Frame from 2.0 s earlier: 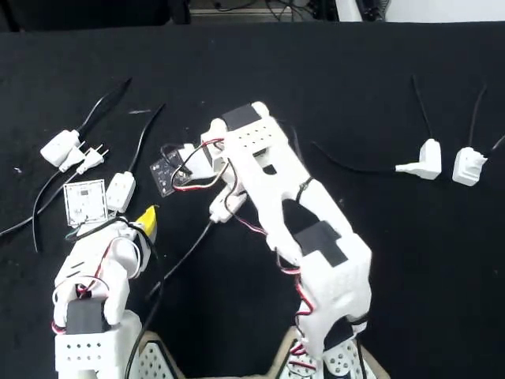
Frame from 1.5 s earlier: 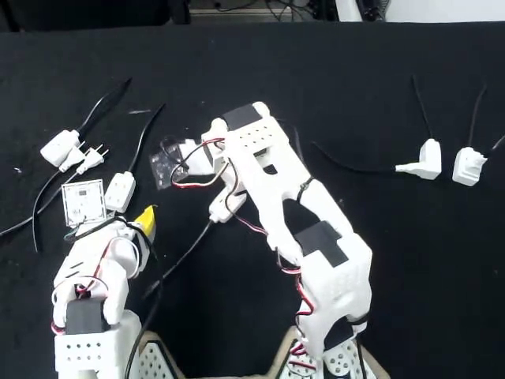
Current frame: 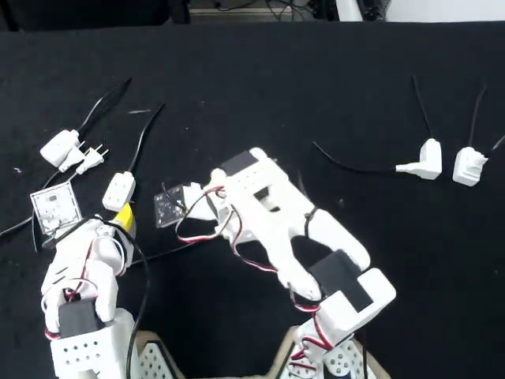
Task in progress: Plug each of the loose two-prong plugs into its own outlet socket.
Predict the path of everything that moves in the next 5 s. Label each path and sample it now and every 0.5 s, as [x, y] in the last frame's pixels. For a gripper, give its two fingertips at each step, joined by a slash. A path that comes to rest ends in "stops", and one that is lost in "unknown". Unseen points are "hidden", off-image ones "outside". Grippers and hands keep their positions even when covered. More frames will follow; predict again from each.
white outlet socket with black cord: hidden hidden hidden [382, 167] [390, 157] [397, 147] [400, 143] stops
left gripper: [129, 202]/[121, 206] [129, 202]/[121, 206] [127, 199]/[119, 203] [126, 198]/[118, 202] [126, 198]/[118, 202] [126, 199]/[118, 203] [126, 199]/[118, 203] [126, 199]/[118, 203] [126, 199]/[118, 203] [126, 199]/[118, 203] [112, 190]/[92, 201]
right gripper: [237, 230]/[242, 216] [256, 224]/[262, 211] [334, 189]/[346, 183] [384, 163]/[399, 163] [390, 153]/[407, 155] [396, 143]/[414, 147] [399, 123]/[422, 128] [399, 98]/[428, 102] [348, 101]/[383, 98] [257, 155]/[292, 139] [232, 194]/[264, 178]

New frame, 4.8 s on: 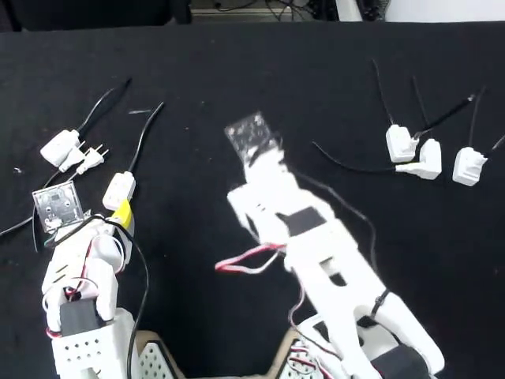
white outlet socket with black cord: [119, 192] [119, 192] [119, 192] [119, 192] [119, 192] [117, 190] [126, 198] [147, 216] [164, 244] [170, 257] [184, 261]
left gripper: [126, 199]/[118, 203] [91, 176]/[52, 197] [95, 180]/[57, 193] [100, 183]/[63, 188] [105, 187]/[68, 183] [130, 183]/[93, 183] [149, 191]/[113, 190] [171, 211]/[138, 204] [191, 240]/[157, 227] [165, 239]/[127, 237] [163, 248]/[129, 249]
right gripper: [234, 193]/[266, 176] [230, 196]/[262, 182] [231, 196]/[262, 182] [231, 196]/[262, 182] [231, 197]/[263, 182] [231, 197]/[263, 182] [231, 197]/[263, 182] [250, 187]/[283, 176] [267, 178]/[302, 171] stops

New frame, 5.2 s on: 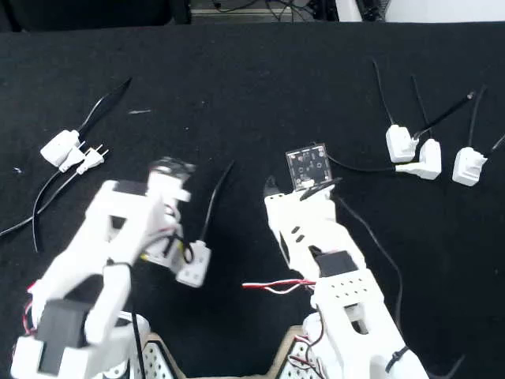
white outlet socket with black cord: [194, 264] [220, 273] [226, 275] [226, 275] [162, 293] [149, 296] [150, 296] [163, 274] [180, 246] [196, 219] [200, 213]
left gripper: [177, 261]/[145, 259] [196, 268]/[179, 268] [234, 220]/[210, 223] [239, 211]/[221, 215] [176, 215]/[160, 219] [153, 244]/[135, 247] [135, 299]/[121, 297] [146, 286]/[135, 286] [165, 256]/[155, 258] [184, 225]/[175, 230] [196, 208]/[185, 216]
right gripper: [270, 176]/[305, 171] [296, 170]/[331, 171] [301, 169]/[336, 171] stops

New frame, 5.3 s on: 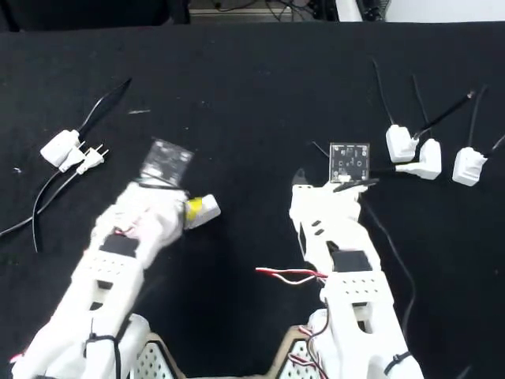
white outlet socket with black cord: [200, 213] [200, 213] [200, 212] [197, 206] [192, 200] [191, 212] [190, 243] stops
left gripper: [202, 201]/[189, 210] [185, 197]/[172, 207] [217, 221]/[203, 219] [214, 204]/[200, 204] [212, 179]/[198, 183] [207, 183]/[192, 188] [215, 217]/[194, 221] [129, 190]/[103, 193] [104, 182]/[80, 185] [96, 177]/[76, 179] [88, 172]/[73, 173]
right gripper: [301, 169]/[336, 171] [301, 169]/[336, 171] [301, 169]/[336, 171] [301, 169]/[336, 171] [301, 169]/[336, 171] [301, 169]/[336, 171] [301, 169]/[336, 171] [301, 169]/[336, 171] [298, 170]/[332, 171] [293, 170]/[328, 171] [288, 171]/[323, 171]

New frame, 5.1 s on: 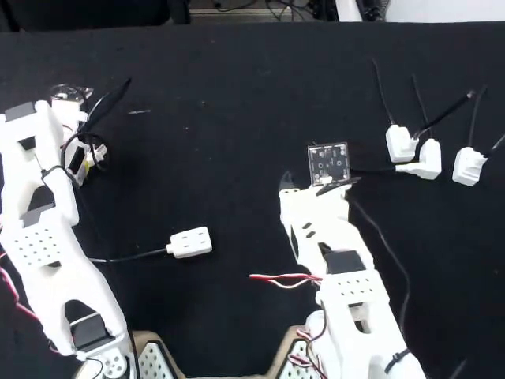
white two-prong plug with black cord: hidden [95, 186] [93, 186] [92, 186] hidden hidden [161, 162] [251, 201] [256, 209] stops
white two-prong plug with black cord: [94, 158] [106, 187] [109, 193] [110, 193] [111, 193] [111, 193] [111, 193] [111, 193] [111, 193] hidden hidden
left gripper: [87, 171]/[73, 171] [100, 200]/[82, 196] [96, 191]/[79, 195] [97, 181]/[80, 190] [103, 182]/[87, 189] [115, 172]/[105, 176] [185, 150]/[174, 152] [267, 186]/[257, 188] [214, 171]/[189, 163] [176, 231]/[157, 223] [170, 256]/[158, 249]
right gripper: [287, 171]/[322, 171] [287, 171]/[322, 171] [287, 171]/[322, 171] [287, 171]/[322, 171] [287, 171]/[322, 171] [297, 170]/[332, 171] [320, 167]/[353, 172] [321, 167]/[355, 172] [298, 168]/[334, 171] [292, 169]/[328, 171] [290, 170]/[326, 171]

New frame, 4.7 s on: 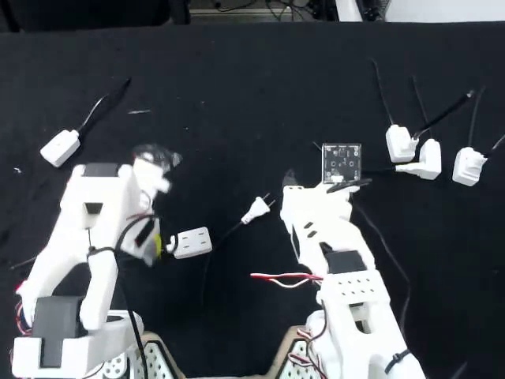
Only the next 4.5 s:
white outlet socket with black cord: [190, 243] [190, 238] [189, 217] [188, 207] stops
left gripper: [159, 258]/[142, 251] [172, 251]/[163, 244] [167, 232]/[160, 228] [159, 224]/[153, 222] stops
right gripper: [290, 170]/[326, 171] [288, 170]/[324, 171] [280, 173]/[316, 172] [256, 182]/[292, 176] [243, 199]/[276, 190] [239, 206]/[272, 198] [242, 209]/[273, 201] [246, 214]/[263, 206] [255, 200]/[266, 194] [280, 170]/[290, 164]

